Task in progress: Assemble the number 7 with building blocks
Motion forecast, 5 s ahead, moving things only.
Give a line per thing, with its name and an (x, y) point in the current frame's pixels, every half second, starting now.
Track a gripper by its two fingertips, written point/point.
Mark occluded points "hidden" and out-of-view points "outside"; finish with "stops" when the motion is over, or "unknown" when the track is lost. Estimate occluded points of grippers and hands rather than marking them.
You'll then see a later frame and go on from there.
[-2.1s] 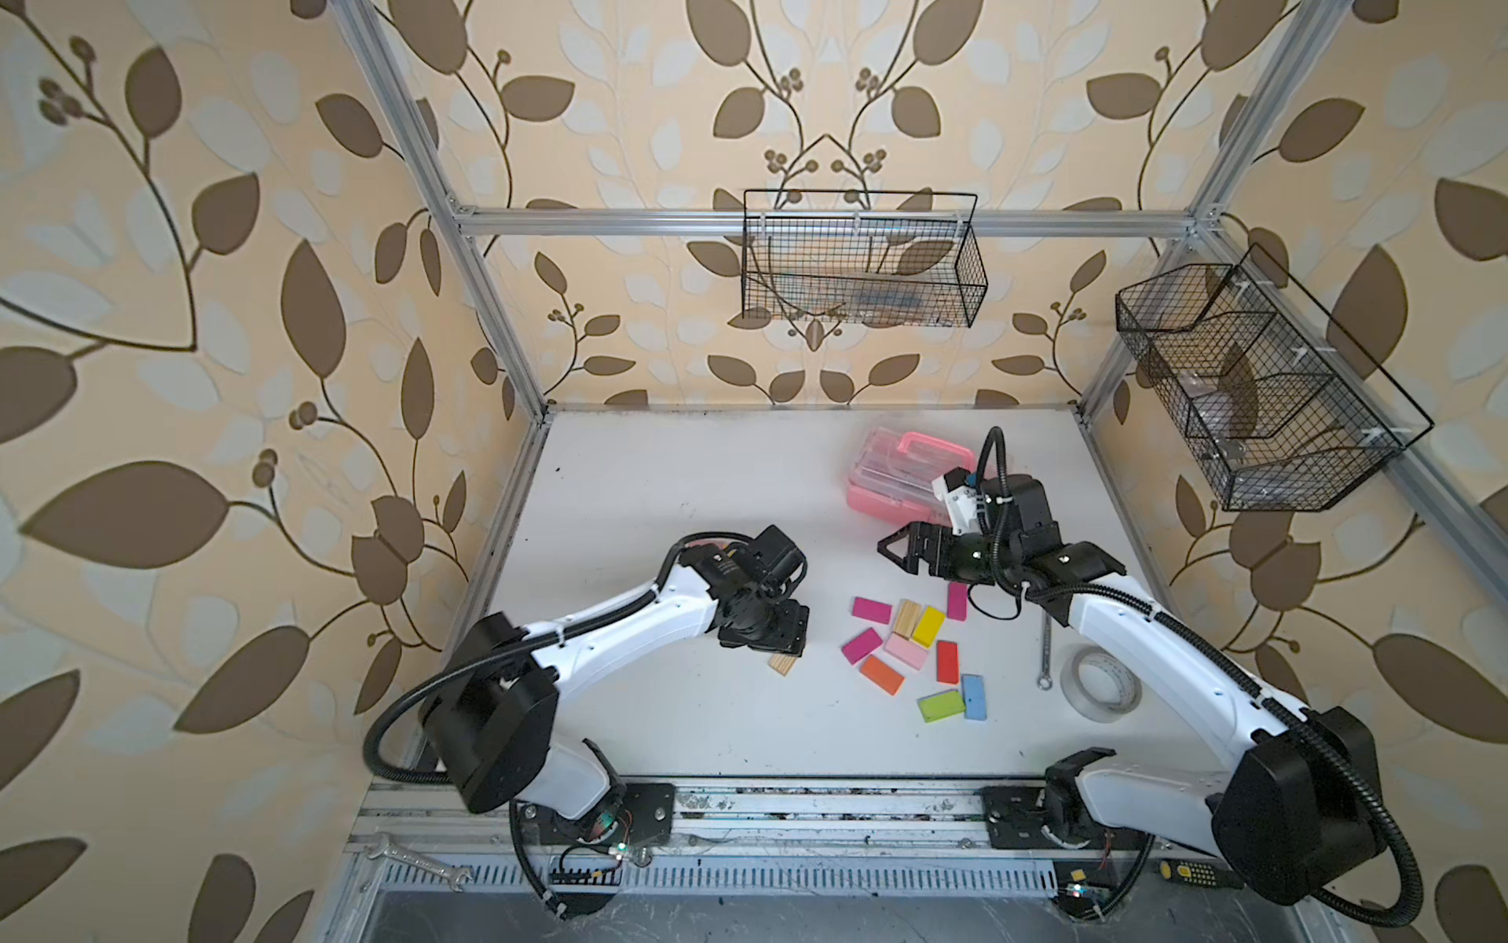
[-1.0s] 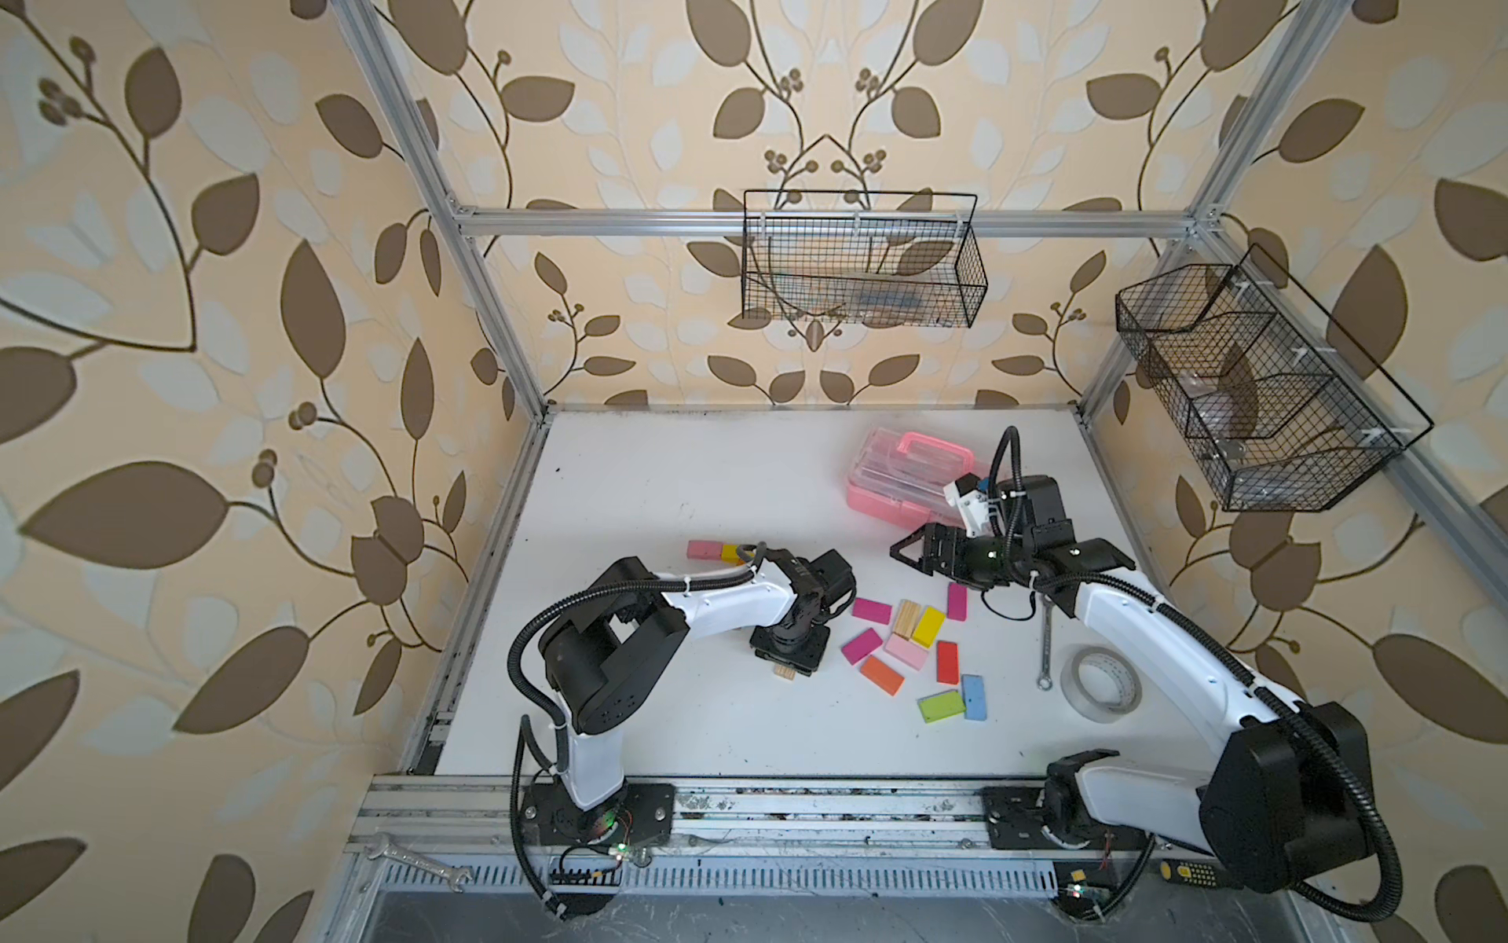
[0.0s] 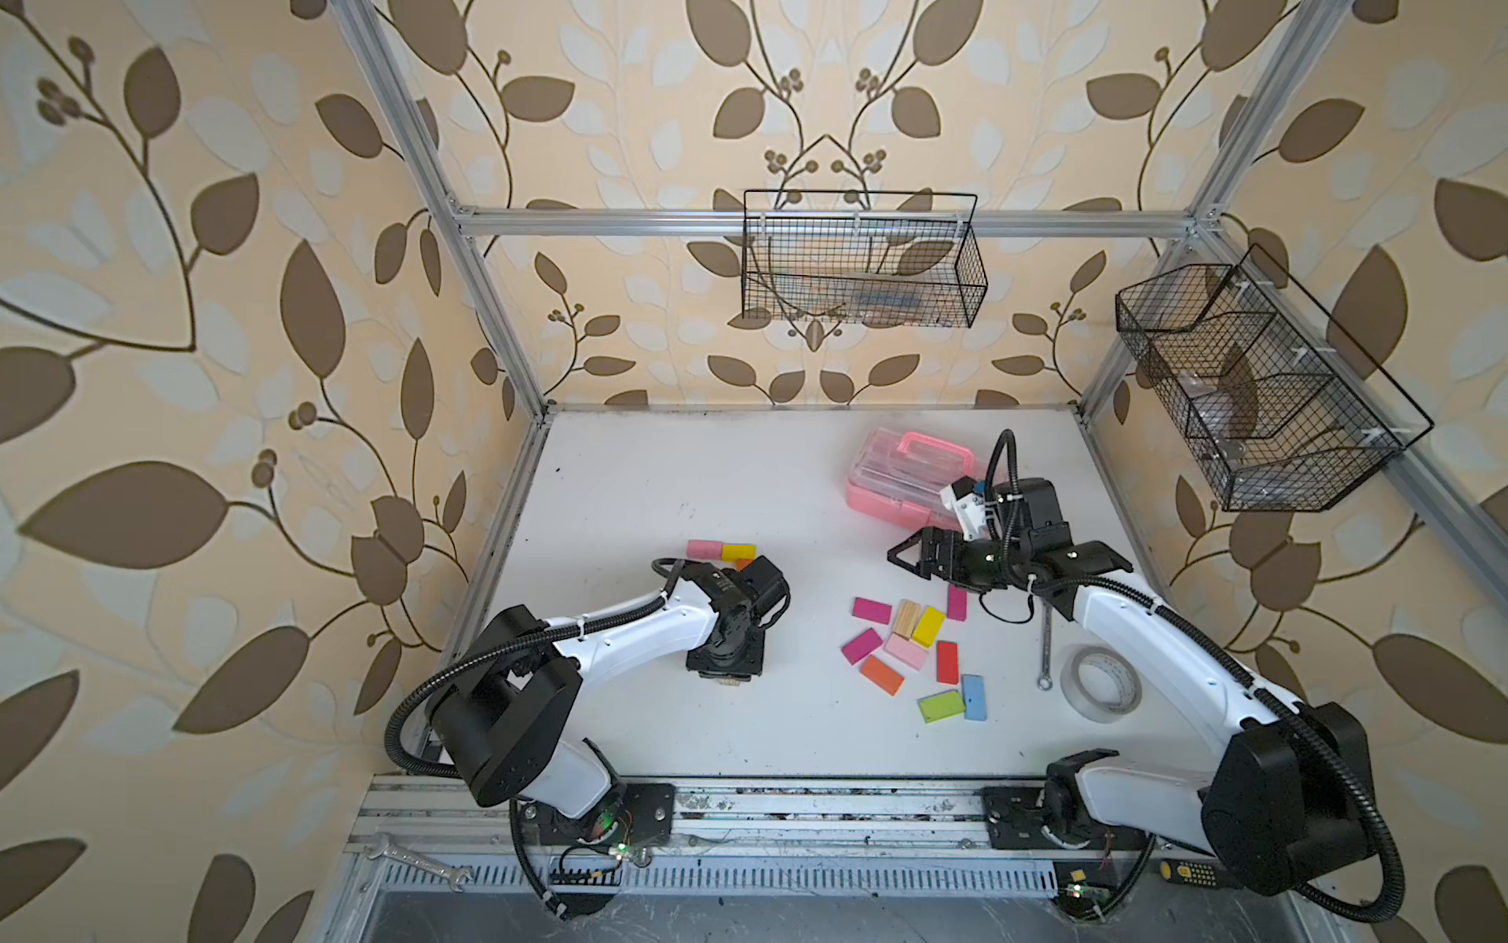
robot's left gripper: (723, 670)/(741, 671) (711, 664)/(729, 666) (721, 661)/(738, 664) (722, 653)/(739, 656) (722, 653)/(739, 656) (720, 652)/(737, 654) (709, 649)/(747, 654) (708, 626)/(768, 631) (660, 585)/(714, 564) (649, 606)/(697, 577) (653, 604)/(700, 576)
robot's right gripper: (889, 555)/(927, 567) (890, 555)/(928, 567) (893, 554)/(931, 566) (893, 554)/(932, 566) (894, 555)/(932, 567) (893, 559)/(932, 572) (893, 559)/(932, 571) (893, 562)/(934, 571) (862, 615)/(899, 572) (884, 618)/(904, 576) (875, 627)/(889, 588)

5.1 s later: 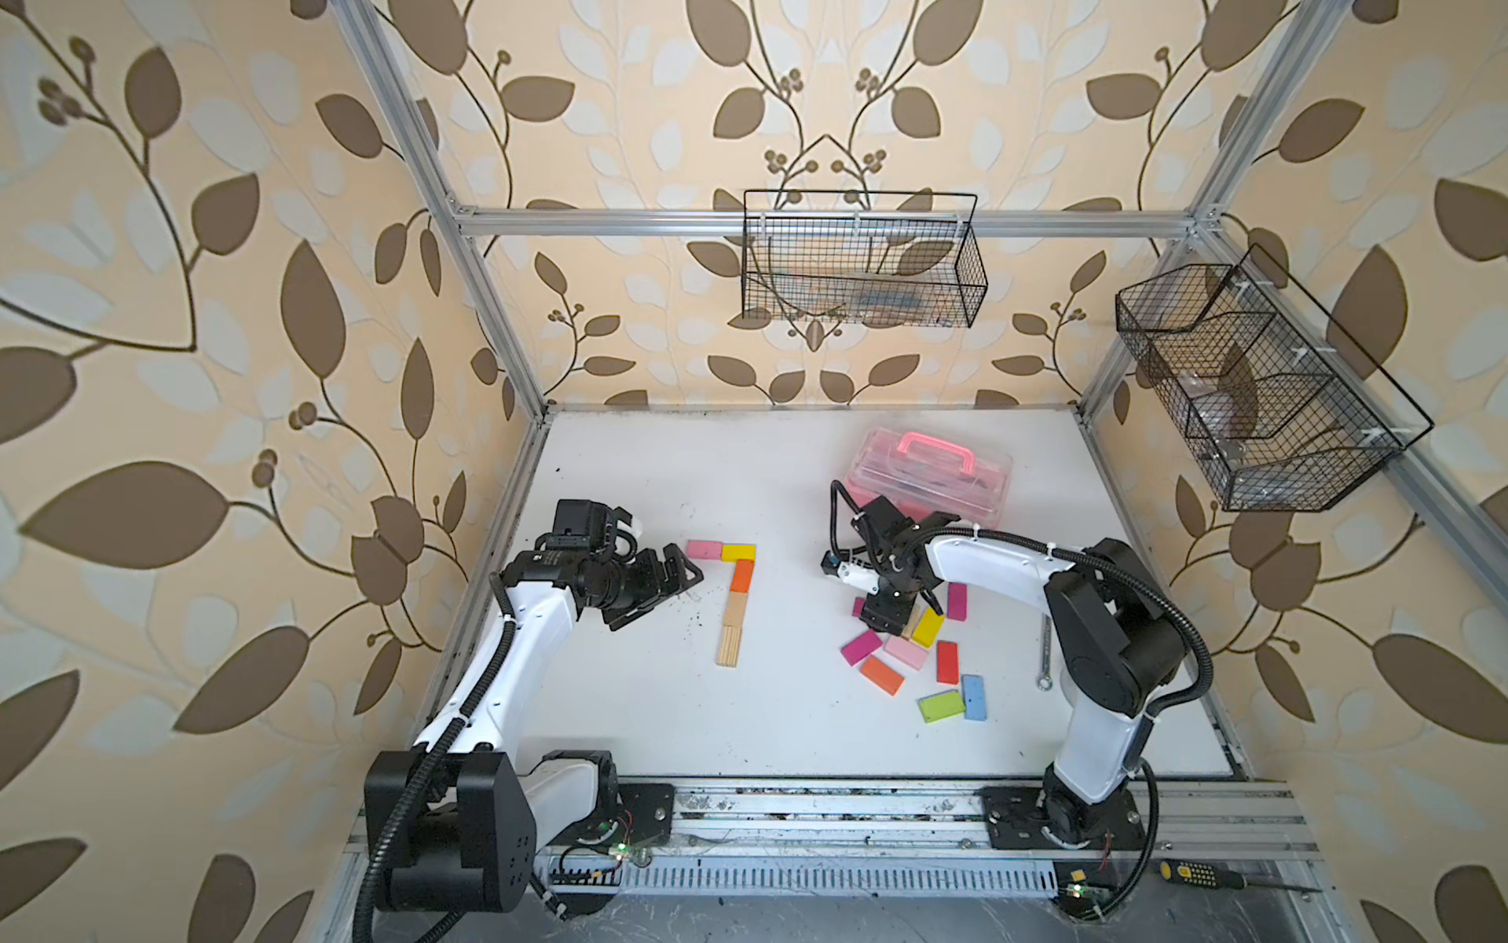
magenta block: (872, 608) (854, 593) (808, 561) (801, 556) stops
robot's left gripper: (653, 604)/(700, 576) (654, 604)/(700, 576) (654, 604)/(700, 576) (654, 604)/(700, 576) (654, 604)/(701, 576) (655, 605)/(701, 578) (656, 605)/(702, 577) (658, 603)/(703, 576) (675, 598)/(716, 573) (707, 610)/(753, 601) (704, 612)/(751, 604)
robot's right gripper: (873, 628)/(886, 591) (869, 616)/(874, 601) (809, 570)/(811, 555) (800, 566)/(801, 551) (796, 562)/(797, 547) (795, 560)/(797, 543) (785, 571)/(790, 521) (813, 479)/(860, 435) (959, 535)/(1015, 547) (920, 574)/(971, 588) (936, 580)/(975, 592)

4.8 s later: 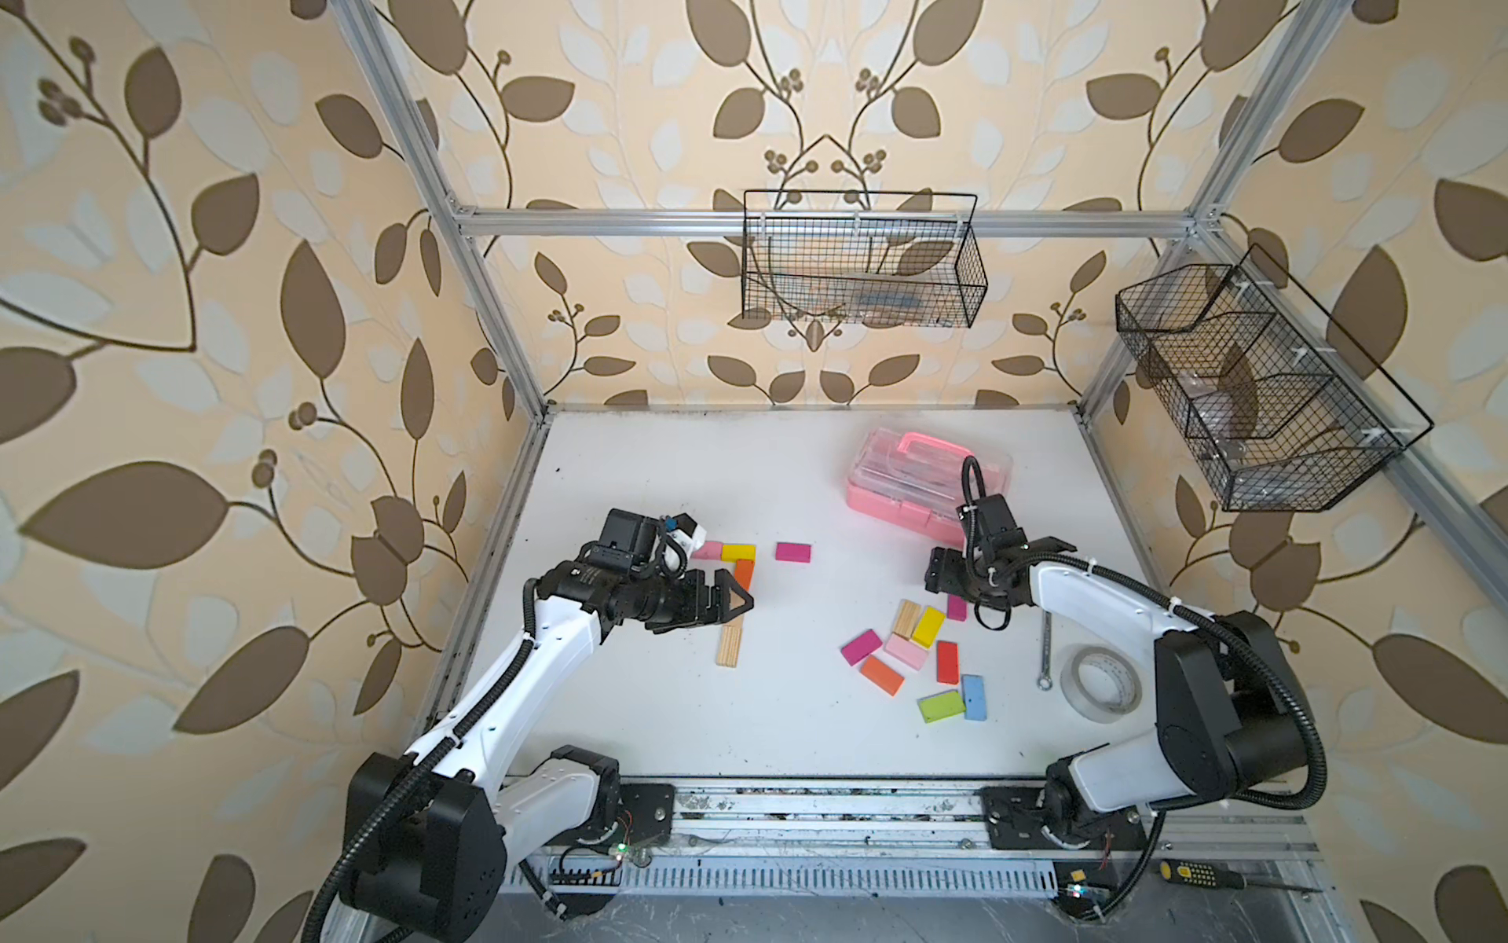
magenta block: (957, 601) (957, 601) (957, 601) (957, 601) hidden hidden hidden (834, 552) stops
robot's right gripper: (929, 577)/(974, 589) (937, 583)/(971, 594) (943, 592)/(966, 599) (951, 594)/(967, 598) (910, 498)/(925, 492) (840, 491)/(845, 474) (824, 553)/(823, 538) stops

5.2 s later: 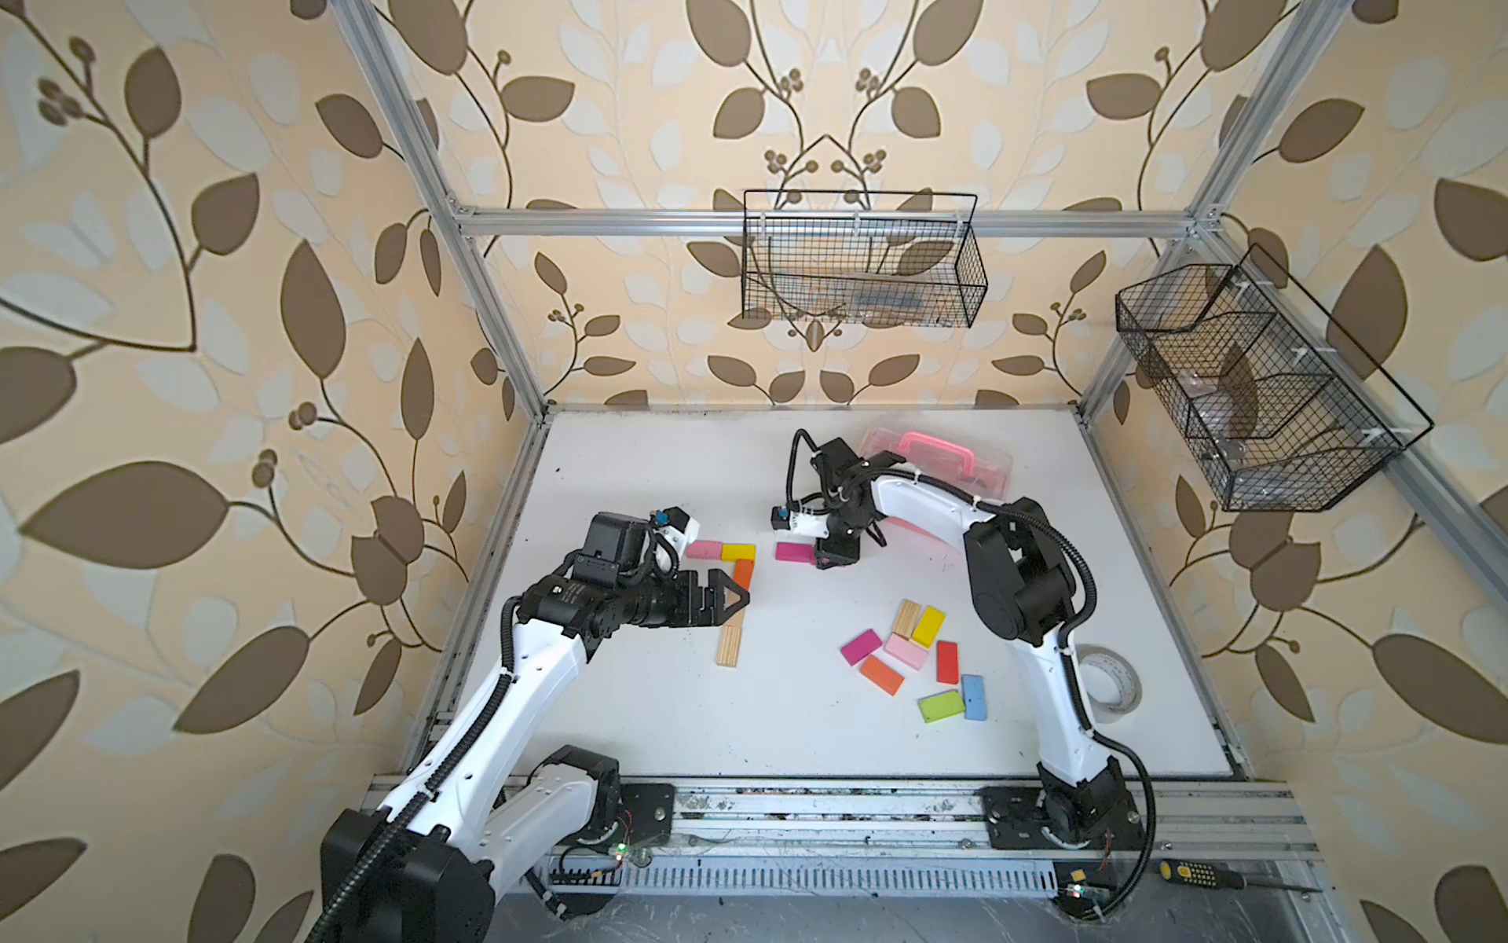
red block: (947, 662) (947, 662) (947, 662) (947, 662) (947, 662) (947, 662) (947, 662) (947, 662) (946, 662) (936, 647) (900, 609)
robot's right gripper: (819, 566)/(821, 546) (820, 555)/(827, 517) (895, 484)/(944, 457) (935, 614)/(987, 630) (936, 643)/(970, 652) (938, 651)/(965, 658) (933, 645)/(956, 651) (924, 644)/(952, 649) (929, 653)/(956, 659) (940, 654)/(956, 658) (874, 585)/(889, 588)

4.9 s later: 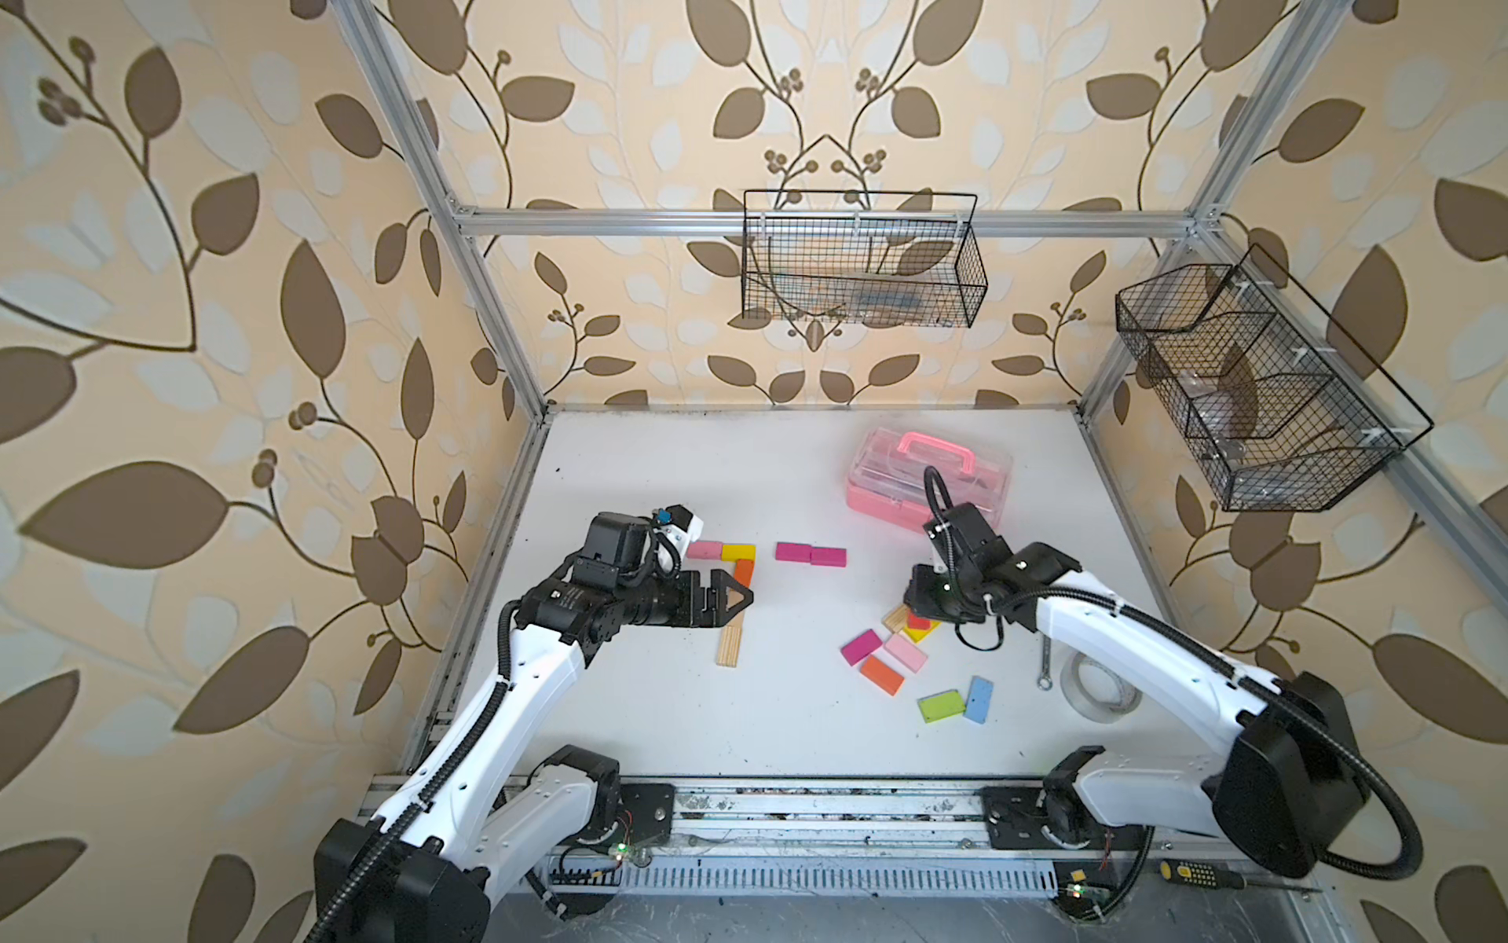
red block: (919, 611) (848, 606) (837, 595) (841, 589) stops
robot's right gripper: (907, 600)/(923, 602) (840, 599)/(854, 602) (829, 584)/(843, 587) stops

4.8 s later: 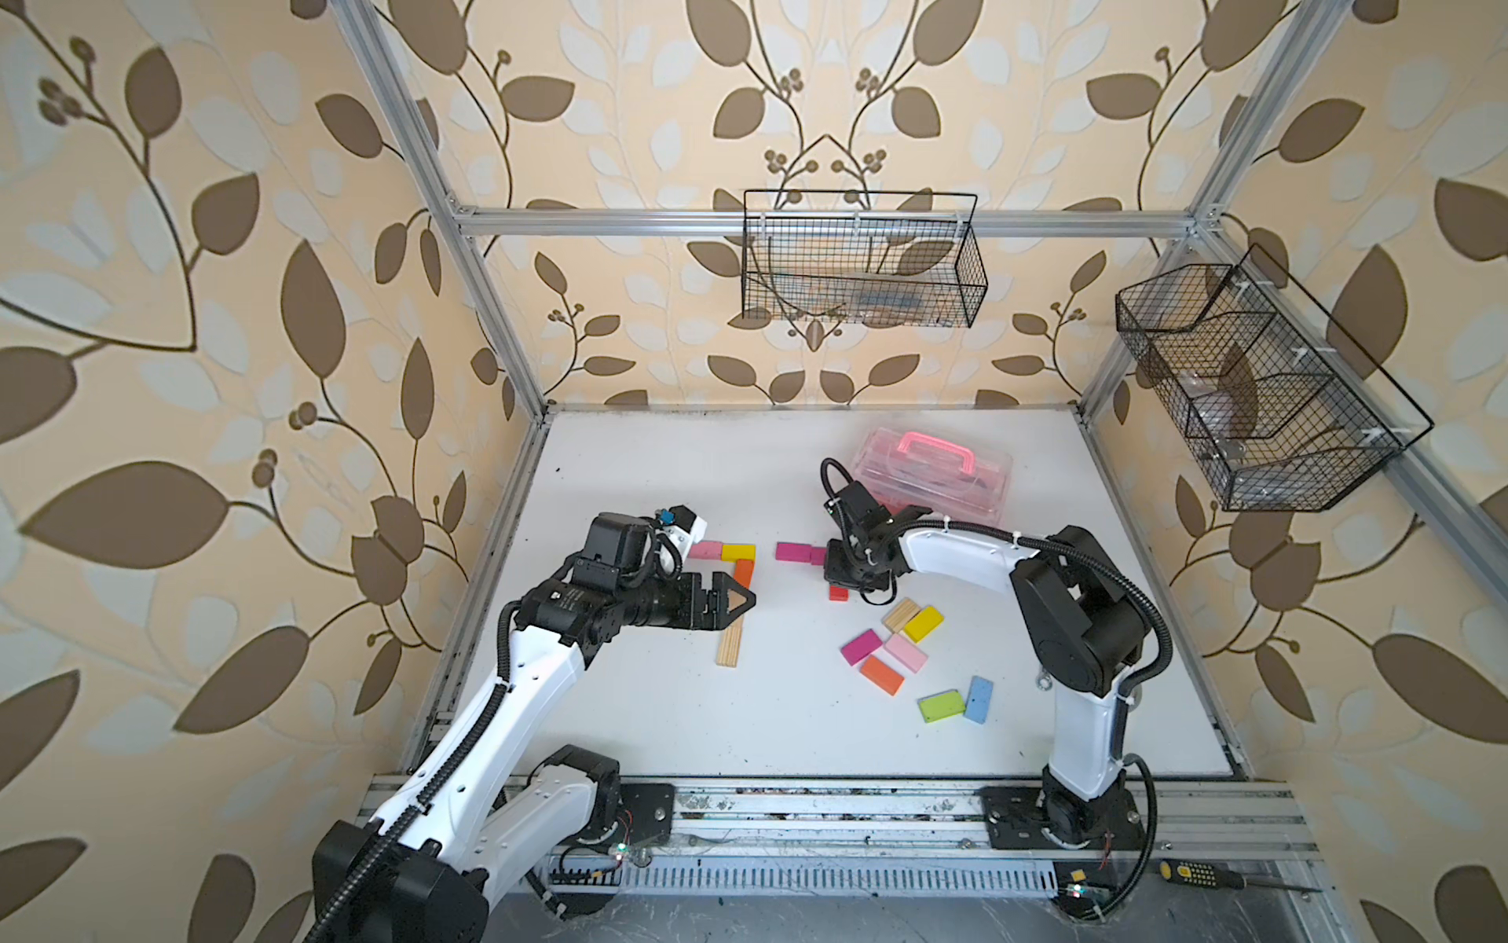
magenta block: (860, 646) (860, 646) (860, 646) (860, 646) (860, 646) (860, 646) (860, 646) (856, 647) (838, 635) (826, 622) (834, 621)
robot's left gripper: (708, 599)/(753, 600) (708, 599)/(753, 600) (710, 600)/(755, 602) (779, 607)/(831, 635) (832, 637)/(867, 664) (849, 631)/(879, 653) (851, 632)/(880, 654) (852, 639)/(868, 651) (819, 635)/(835, 642) (823, 619)/(840, 620) (829, 617)/(846, 618)
robot's right gripper: (831, 577)/(846, 580) (822, 573)/(848, 579) (813, 551)/(851, 561) (892, 543)/(925, 560) (925, 562)/(958, 581) (928, 567)/(959, 585) stops

